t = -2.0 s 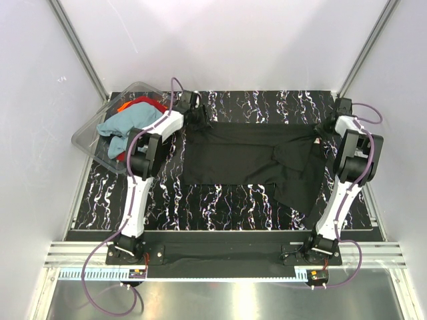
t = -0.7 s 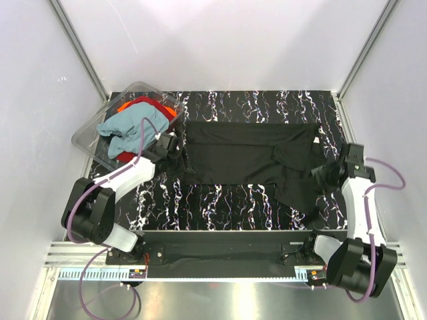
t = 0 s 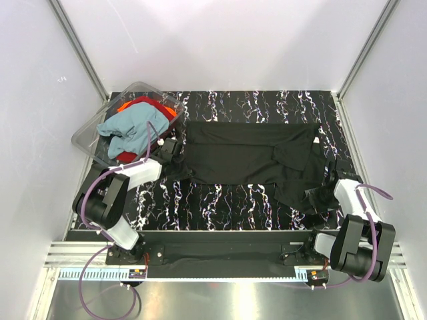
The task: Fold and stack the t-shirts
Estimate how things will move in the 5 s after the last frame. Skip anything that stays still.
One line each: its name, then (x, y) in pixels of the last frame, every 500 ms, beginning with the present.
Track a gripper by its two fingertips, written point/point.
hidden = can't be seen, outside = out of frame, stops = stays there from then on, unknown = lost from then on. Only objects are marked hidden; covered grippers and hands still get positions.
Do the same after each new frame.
black t-shirt: (259, 159) (259, 159) (259, 159) (259, 158) (259, 153) (257, 148) (256, 144) stops
left gripper: (187, 180)/(193, 173) (189, 179)/(193, 174) (190, 179)/(193, 175) (190, 176)/(193, 173) (189, 157)/(193, 155) (189, 147)/(194, 144) (189, 141)/(194, 139) (188, 138)/(192, 137) (190, 140)/(196, 140) (190, 144)/(196, 143) (190, 146)/(196, 146)
right gripper: (306, 192)/(314, 209) (307, 193)/(316, 209) (308, 194)/(317, 208) (310, 193)/(315, 200) (315, 167)/(319, 173) (317, 151)/(321, 156) (316, 136)/(320, 140) (312, 130)/(316, 135) (307, 130)/(312, 135) stops

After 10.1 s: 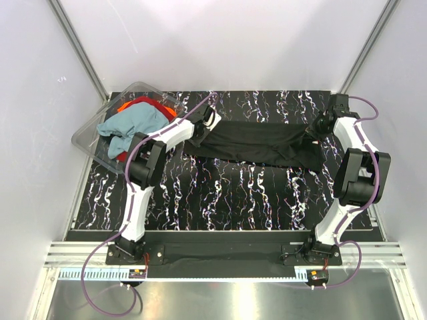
left gripper: (191, 143)/(196, 145) (191, 142)/(196, 145) (191, 141)/(195, 144) (189, 141)/(194, 143) (187, 139)/(192, 141) (185, 136)/(191, 138) (183, 136)/(192, 139) (180, 140)/(195, 142) (177, 144)/(193, 145) (174, 150)/(190, 151) (171, 155)/(187, 155)
right gripper: (306, 131)/(311, 136) (306, 131)/(311, 136) (307, 130)/(312, 135) (310, 127)/(314, 131) (309, 124)/(314, 129) (307, 123)/(312, 127) (308, 125)/(316, 131) (308, 134)/(319, 143) (307, 144)/(318, 153) (312, 153)/(321, 162) (319, 158)/(328, 167)

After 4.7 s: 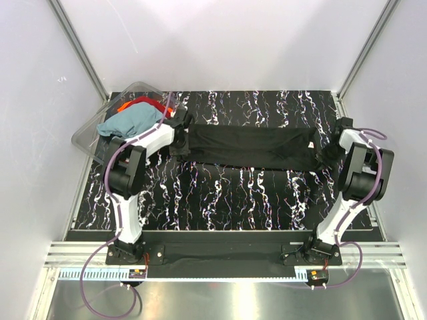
left gripper: (172, 155)/(187, 155) (170, 155)/(187, 154) (173, 154)/(189, 152) (174, 152)/(191, 149) (179, 148)/(196, 143) (181, 147)/(197, 141) (185, 149)/(201, 142) (185, 151)/(201, 143) (184, 154)/(201, 145) (185, 153)/(198, 145) (186, 151)/(195, 145)
right gripper: (316, 157)/(324, 166) (322, 158)/(331, 167) (303, 149)/(314, 157) (289, 141)/(302, 149) (300, 142)/(313, 151) (303, 142)/(316, 151) (310, 139)/(320, 148) (312, 139)/(321, 148) (312, 139)/(321, 148) (313, 139)/(320, 147) (314, 138)/(319, 144)

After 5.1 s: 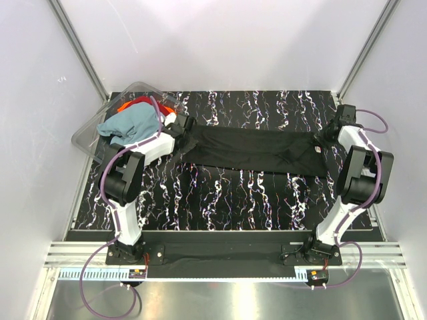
left gripper: (187, 151)/(195, 145) (187, 146)/(194, 142) (186, 146)/(192, 142) (184, 149)/(189, 145) (178, 166)/(182, 162) (178, 176)/(183, 172) (180, 170)/(185, 166) (183, 151)/(188, 148) (185, 145)/(190, 142) (186, 141)/(191, 139) (186, 141)/(191, 138)
right gripper: (314, 138)/(319, 143) (314, 139)/(318, 144) (315, 140)/(319, 144) (320, 139)/(324, 144) (319, 161)/(323, 167) (319, 176)/(323, 181) (320, 171)/(324, 176) (320, 150)/(324, 155) (317, 142)/(321, 147) (317, 137)/(321, 142) (316, 136)/(320, 140)

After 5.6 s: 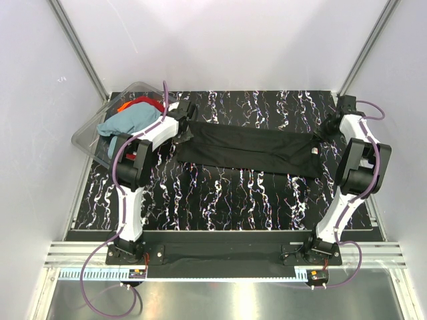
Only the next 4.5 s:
left gripper: (186, 141)/(191, 138) (186, 141)/(191, 138) (180, 141)/(192, 137) (181, 142)/(196, 138) (178, 157)/(194, 153) (178, 149)/(191, 147) (180, 154)/(192, 150) (181, 160)/(192, 156) stops
right gripper: (314, 134)/(318, 139) (310, 129)/(314, 133) (308, 127)/(317, 134) (308, 145)/(318, 154) (309, 160)/(320, 169) (305, 152)/(317, 163) (296, 150)/(309, 163) (289, 151)/(303, 165) (288, 149)/(302, 163) (289, 147)/(302, 161)

